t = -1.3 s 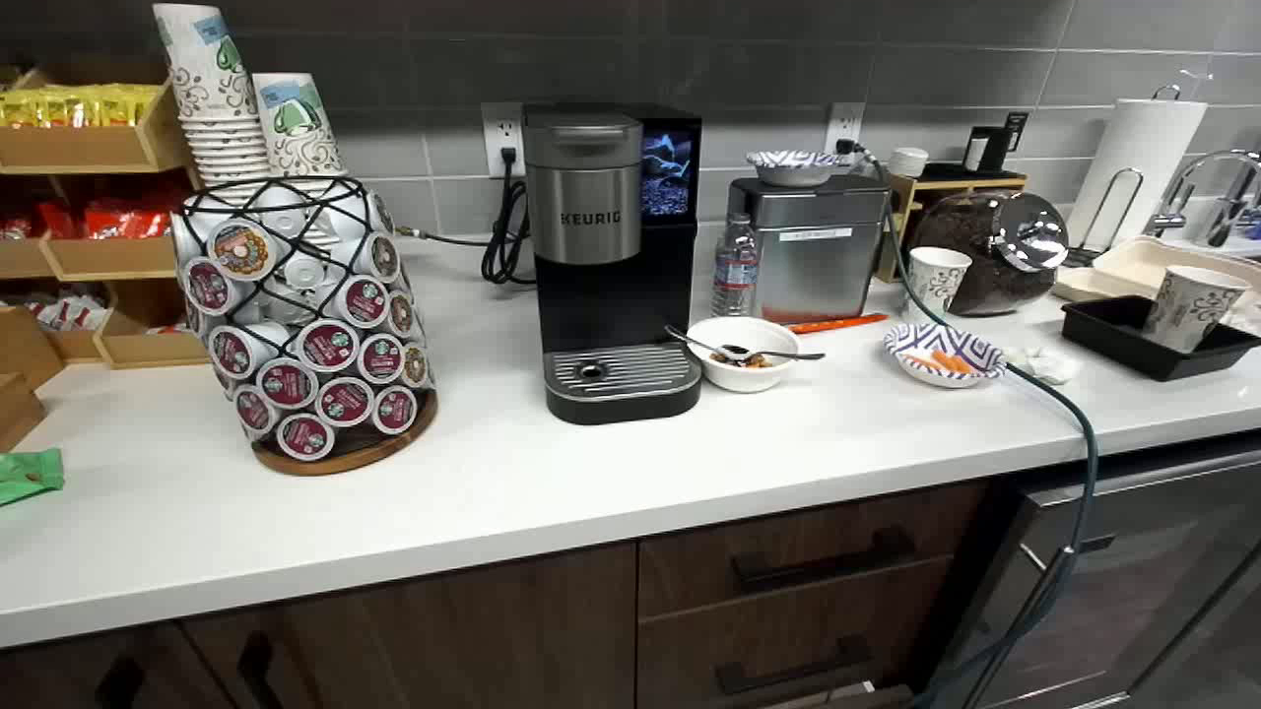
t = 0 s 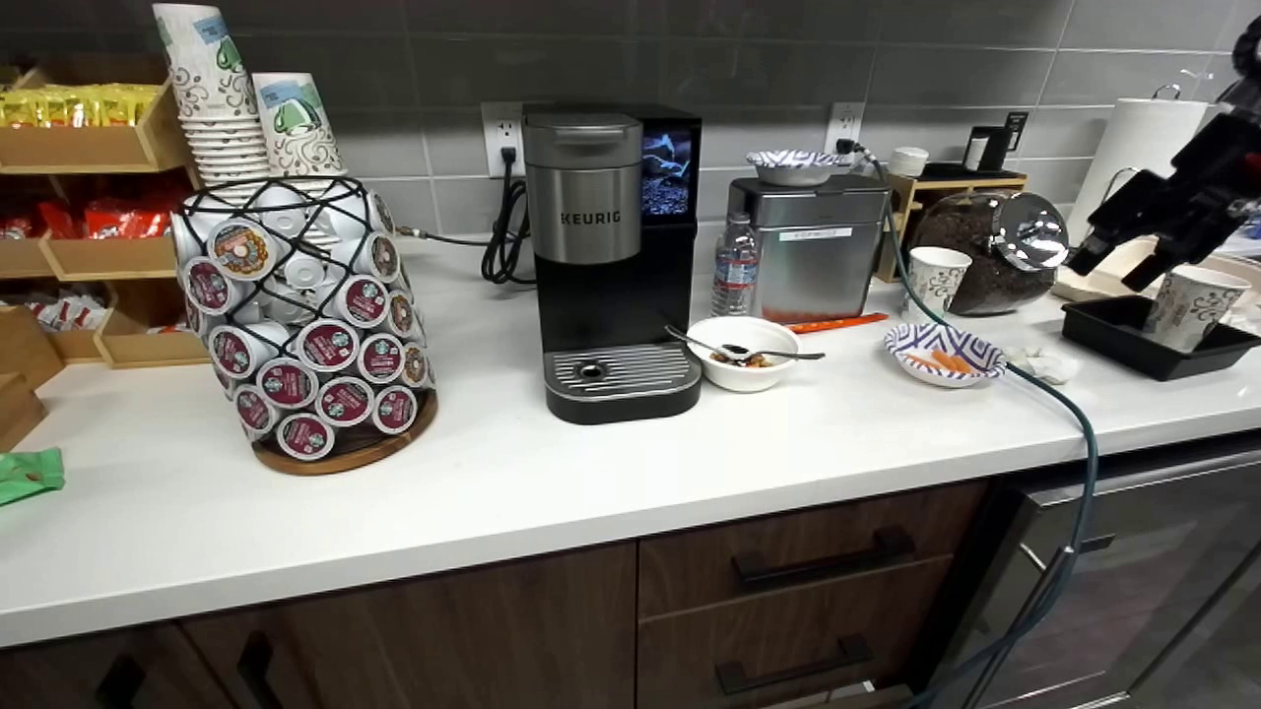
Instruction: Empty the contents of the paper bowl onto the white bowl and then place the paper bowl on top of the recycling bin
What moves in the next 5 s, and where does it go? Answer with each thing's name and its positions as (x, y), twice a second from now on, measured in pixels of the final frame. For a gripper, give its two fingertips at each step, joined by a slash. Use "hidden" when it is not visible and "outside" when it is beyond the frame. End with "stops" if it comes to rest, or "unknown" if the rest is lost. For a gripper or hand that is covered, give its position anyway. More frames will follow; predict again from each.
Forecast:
patterned paper bowl: (944, 356) (944, 356) (944, 356) (944, 356) (944, 356) (922, 345) (889, 306) (858, 283) (828, 267) (800, 257) (777, 251)
orange baby carrots: (944, 364) (944, 364) (944, 364) (944, 364) (944, 364) (925, 359) (890, 322) (857, 301) (825, 287) (797, 279) (773, 273)
gripper: (1126, 285)/(1077, 271) (1094, 344)/(1038, 331) (1065, 354)/(1004, 327) (1035, 375)/(979, 346) (1001, 384)/(976, 371) (975, 352)/(972, 350) (928, 305)/(927, 304) (904, 270)/(902, 269) (862, 257)/(861, 256) (850, 265)/(848, 265) (817, 255)/(816, 255)

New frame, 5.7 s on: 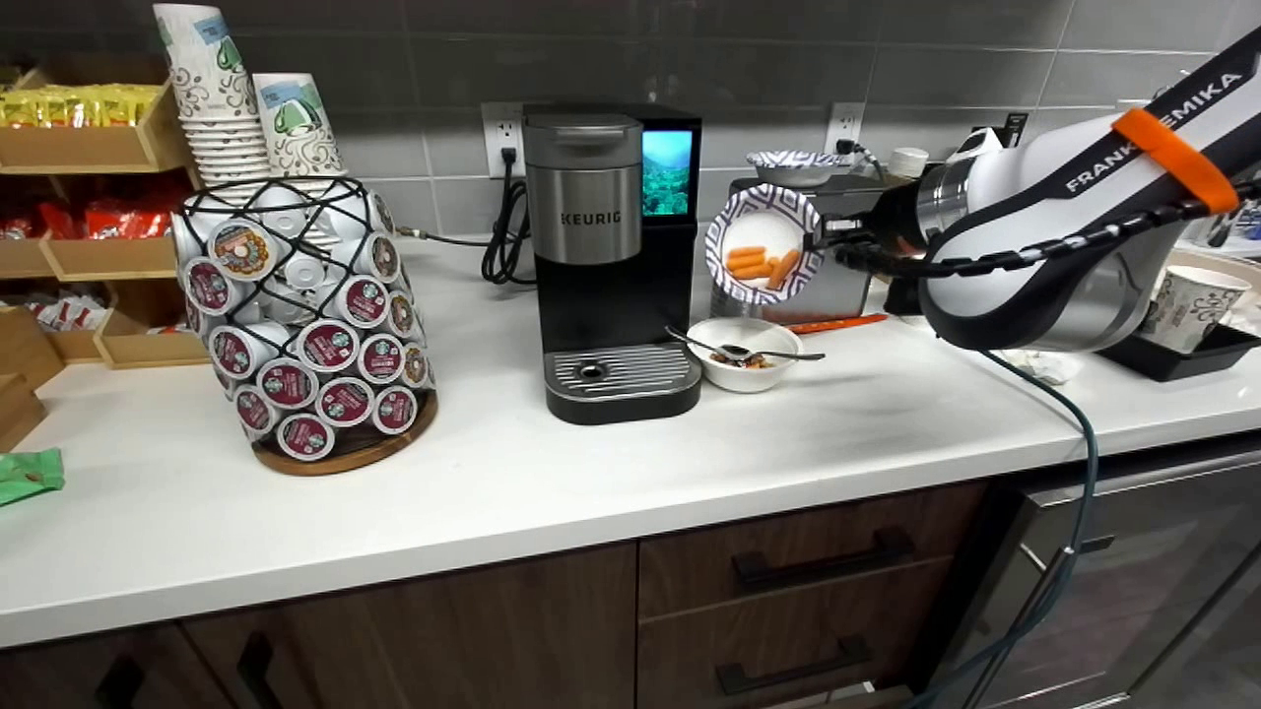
patterned paper bowl: (764, 244) (755, 250) (754, 249) (756, 240) (759, 231) (759, 227) (756, 228) (766, 219) (792, 198) (811, 184) (810, 153)
orange baby carrots: (761, 266) (754, 272) (752, 270) (754, 262) (757, 253) (756, 272) (751, 323) (749, 351) stops
gripper: (809, 244)/(808, 243) (802, 246)/(800, 246) (792, 249)/(790, 249) (798, 246)/(796, 247) (802, 228)/(800, 228) (810, 219)/(809, 219) (809, 222)/(807, 223) (796, 231)/(794, 231) (822, 218)/(821, 217) (854, 212)/(853, 210) (842, 195)/(842, 193)

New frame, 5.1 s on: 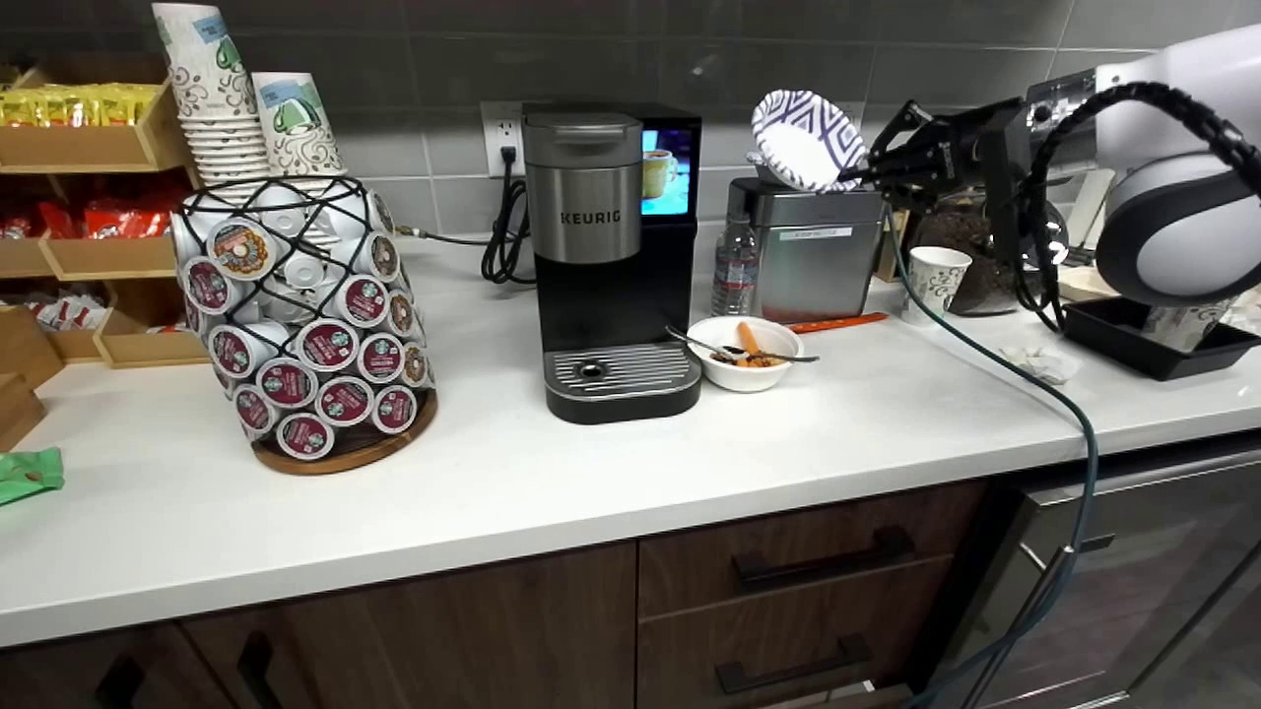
patterned paper bowl: (808, 142) (820, 83) (828, 87) (861, 51) (826, 80) (800, 105) (786, 127) (785, 134) (783, 134) (783, 126) (788, 125)
gripper: (841, 182)/(840, 180) (848, 123)/(848, 120) (857, 123)/(856, 121) (895, 73)/(894, 71) (855, 103)/(854, 101) (829, 127)/(828, 125) (815, 143)/(814, 141) (816, 144)/(815, 142) (815, 144)/(814, 142) (815, 137)/(814, 135) (824, 134)/(822, 132)

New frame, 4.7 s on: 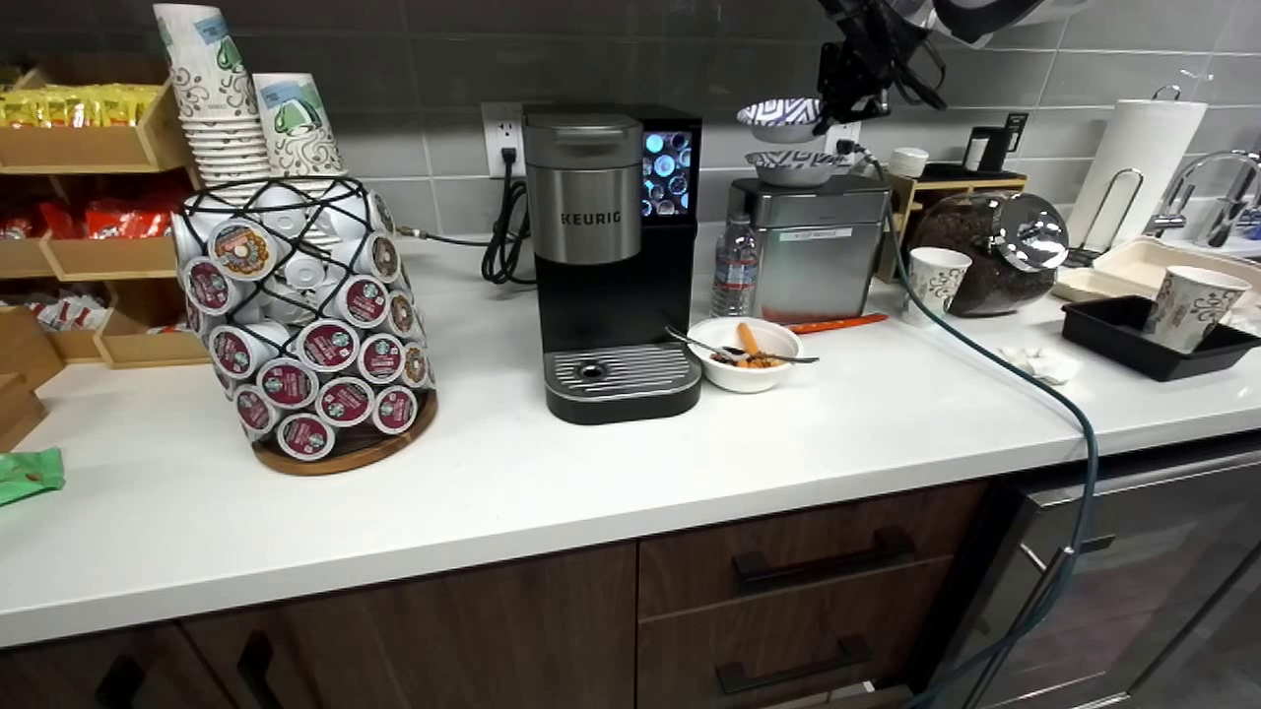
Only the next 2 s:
patterned paper bowl: (782, 120) (792, 130) (794, 162) stops
gripper: (818, 132)/(816, 130) (829, 139)/(828, 137) (840, 150)/(827, 132) (862, 128)/(833, 82) (869, 146)/(837, 89)

